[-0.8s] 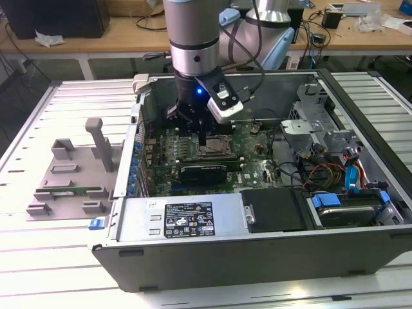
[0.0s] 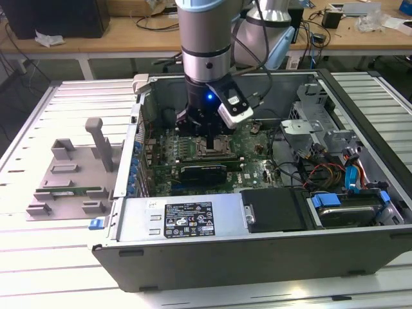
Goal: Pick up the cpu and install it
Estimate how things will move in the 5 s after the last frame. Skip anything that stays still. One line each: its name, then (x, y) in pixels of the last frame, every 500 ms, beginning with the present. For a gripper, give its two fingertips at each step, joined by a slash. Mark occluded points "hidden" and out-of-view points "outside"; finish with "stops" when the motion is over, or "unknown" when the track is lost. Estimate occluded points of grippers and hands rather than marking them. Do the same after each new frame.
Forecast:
gripper: (210, 147)/(210, 147) (210, 149)/(209, 149) (208, 151)/(208, 151) (203, 152)/(203, 152) (200, 155)/(200, 155) (199, 157)/(199, 157) (199, 158)/(199, 158) (198, 156)/(198, 156) (197, 156)/(197, 156) stops

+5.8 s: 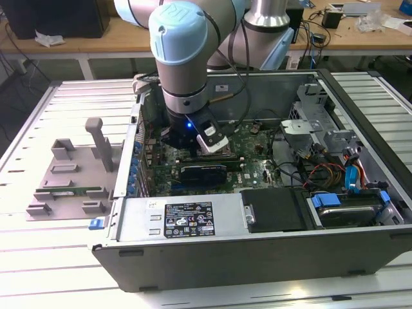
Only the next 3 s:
gripper: (194, 154)/(193, 154) (194, 149)/(193, 149) (194, 145)/(193, 145) (197, 147)/(197, 147) (206, 147)/(205, 147) (216, 147)/(216, 147) (216, 143)/(216, 143)

